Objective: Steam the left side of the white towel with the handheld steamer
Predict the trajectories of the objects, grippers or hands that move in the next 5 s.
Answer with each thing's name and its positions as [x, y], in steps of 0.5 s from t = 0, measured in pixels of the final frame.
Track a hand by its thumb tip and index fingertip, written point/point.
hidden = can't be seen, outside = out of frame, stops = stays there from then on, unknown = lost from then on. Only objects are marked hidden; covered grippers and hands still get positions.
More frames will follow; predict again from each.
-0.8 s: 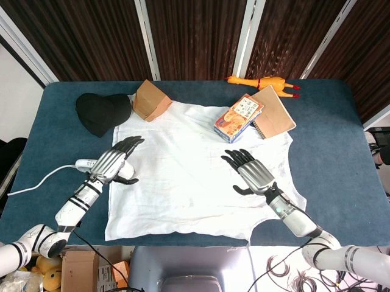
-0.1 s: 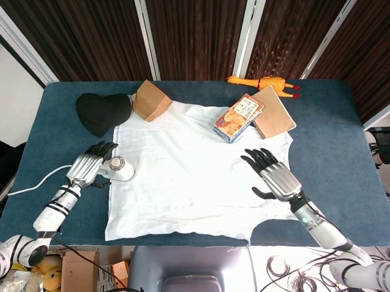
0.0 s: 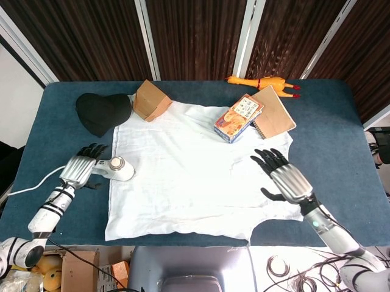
white handheld steamer: [108, 169] [108, 169] [107, 170] [107, 173] [109, 177] [113, 174] [128, 166] [152, 164] [144, 160] [129, 156] [138, 173]
left robot hand: [101, 184]/[108, 146] [97, 185]/[102, 154] [95, 184]/[97, 159] [98, 181]/[96, 161] [101, 183]/[100, 166] [99, 183]/[102, 166] [115, 176]/[117, 159] [142, 172]/[142, 156] [135, 168]/[134, 153] [123, 168]/[121, 151] [133, 183]/[131, 168]
right robot hand: [261, 189]/[250, 156] [272, 192]/[262, 160] [279, 195]/[270, 163] [282, 196]/[272, 164] [284, 196]/[275, 164] [287, 197]/[278, 164] [289, 200]/[281, 167] [294, 200]/[286, 167] stops

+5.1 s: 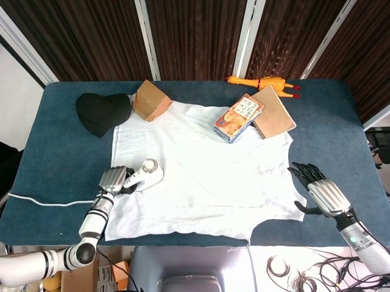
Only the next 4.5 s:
white handheld steamer: [141, 178] [147, 193] [144, 173] [136, 156] [124, 148] [113, 164] [110, 169] stops
left robot hand: [135, 187]/[133, 172] [143, 200]/[141, 185] [140, 180]/[137, 166] [132, 163]/[128, 150] [119, 158]/[114, 144] [108, 172]/[103, 157] [107, 177]/[102, 164] [104, 179]/[100, 142] [80, 202]/[80, 160] [62, 234]/[54, 195]
right robot hand: [295, 202]/[288, 169] [294, 203]/[287, 169] [297, 201]/[290, 168] [299, 201]/[292, 167] [299, 201]/[292, 167] [292, 204]/[285, 170] [291, 204]/[283, 171] [291, 205]/[283, 172] [309, 213]/[303, 179] [325, 221]/[325, 186]

